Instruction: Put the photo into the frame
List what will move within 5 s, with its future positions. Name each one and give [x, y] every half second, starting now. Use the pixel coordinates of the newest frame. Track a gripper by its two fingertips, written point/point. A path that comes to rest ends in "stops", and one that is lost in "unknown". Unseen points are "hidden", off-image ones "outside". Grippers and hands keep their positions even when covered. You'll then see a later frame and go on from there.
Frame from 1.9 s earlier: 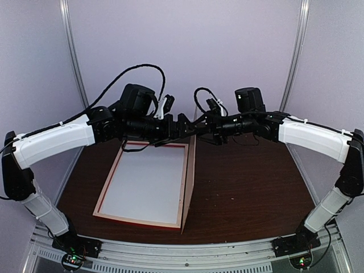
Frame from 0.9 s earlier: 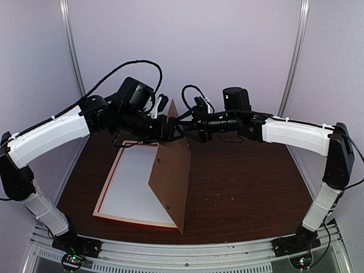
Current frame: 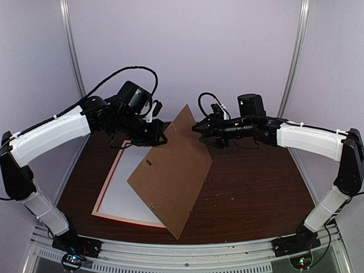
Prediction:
brown backing board: [173, 168] [159, 162] [123, 137] [118, 133] [119, 136] [119, 138] [127, 143] [138, 155] [156, 158] [165, 167] [170, 169]
red wooden picture frame holding a white photo: [146, 181] [146, 181] [146, 181] [146, 181] [146, 181] [146, 181] [154, 183] [172, 185] stops
robot's left gripper: [165, 141]/[165, 141] [143, 131]/[143, 131] [101, 112]/[101, 112] [97, 108]/[97, 108] [98, 111]/[99, 111] [100, 113]/[100, 113] [106, 118]/[106, 118] [110, 134]/[110, 134] [126, 138]/[126, 138] [138, 150]/[139, 150] [142, 151]/[142, 151]
robot's right gripper: [193, 129]/[199, 139] [213, 133]/[223, 141] [200, 158]/[215, 161] [179, 178]/[195, 177] [178, 181]/[191, 180] [179, 185]/[189, 184] [189, 185]/[195, 184] [213, 183]/[220, 182] [217, 166]/[229, 166] [223, 166]/[235, 166] [220, 168]/[232, 168]

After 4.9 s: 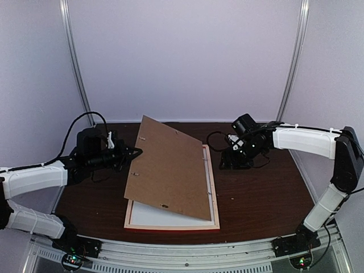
brown backing board: [169, 169] [172, 171] [174, 173] [175, 173] [175, 173] [175, 173] [176, 174] [175, 175] [175, 177] [176, 180] [177, 181]
robot's left gripper: [141, 151]/[141, 151] [143, 153]/[143, 153] [146, 156]/[146, 156] [147, 157]/[147, 156] [147, 158]/[148, 157] [148, 158]/[148, 158] [148, 158]/[148, 158] [148, 159]/[148, 158] [145, 168]/[149, 163] [147, 175]/[153, 169] [147, 177]/[155, 172]
robot's right gripper: [220, 168]/[233, 168] [220, 168]/[232, 168] [219, 168]/[232, 168] [218, 168]/[231, 168] [217, 170]/[230, 170] [217, 171]/[230, 172] [212, 178]/[224, 178] [204, 190]/[215, 188] [202, 193]/[213, 191] [203, 194]/[214, 191] [208, 187]/[220, 184]

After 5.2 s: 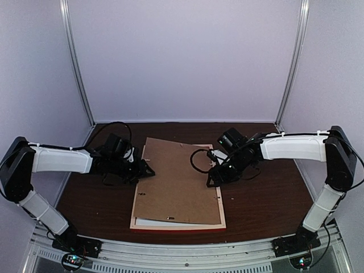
robot's right gripper: [208, 186]/[219, 183] [205, 193]/[216, 189] [205, 198]/[216, 194] [205, 200]/[215, 196] [205, 200]/[217, 198] [207, 200]/[219, 199] [208, 199]/[221, 198] [210, 200]/[223, 199] [209, 201]/[222, 201] [207, 199]/[220, 199] [207, 162]/[222, 163]

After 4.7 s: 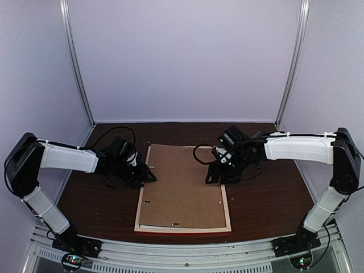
robot's right gripper: [207, 182]/[220, 183] [207, 158]/[221, 159] [204, 164]/[217, 164] [204, 165]/[216, 165] [205, 164]/[217, 165] [207, 162]/[220, 164] [207, 163]/[219, 165] [207, 164]/[219, 166] [205, 169]/[217, 171] [206, 162]/[218, 165] [206, 165]/[218, 167]

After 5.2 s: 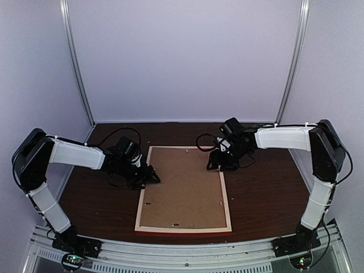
brown backing board: [183, 187] [183, 187] [183, 187] [183, 187] [183, 187] [183, 187] [183, 188] [184, 189] [189, 193] [192, 196] [192, 196]
red wooden picture frame holding a white photo: [183, 188] [183, 188] [183, 188] [183, 188] [183, 188] [183, 188] [183, 188] [184, 188] [189, 192] [192, 196] [192, 196]
robot's left gripper: [149, 187]/[160, 181] [149, 187]/[161, 181] [149, 187]/[162, 181] [149, 187]/[162, 181] [148, 187]/[164, 182] [146, 186]/[164, 182] [140, 186]/[159, 183] [137, 182]/[153, 183] [142, 184]/[151, 185] [147, 187]/[154, 188] [149, 187]/[153, 187]
robot's right gripper: [208, 168]/[220, 170] [216, 172]/[229, 172] [217, 180]/[227, 179] [219, 183]/[226, 182] [221, 185]/[227, 184] [221, 185]/[227, 184] [221, 185]/[227, 184] [222, 185]/[226, 185] [227, 189]/[230, 189] [226, 186]/[234, 186] [221, 177]/[231, 176]

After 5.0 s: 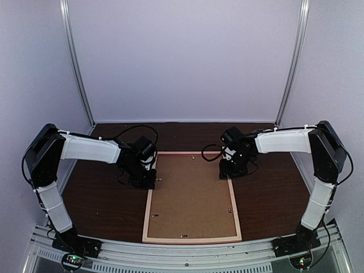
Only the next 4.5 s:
robot's right gripper: [221, 177]/[231, 177] [223, 177]/[231, 176] [226, 175]/[231, 175] [224, 173]/[232, 173] [227, 178]/[239, 177] [226, 202]/[242, 199] [225, 211]/[239, 208] [225, 212]/[237, 209] [226, 211]/[233, 209] [224, 213]/[233, 209]

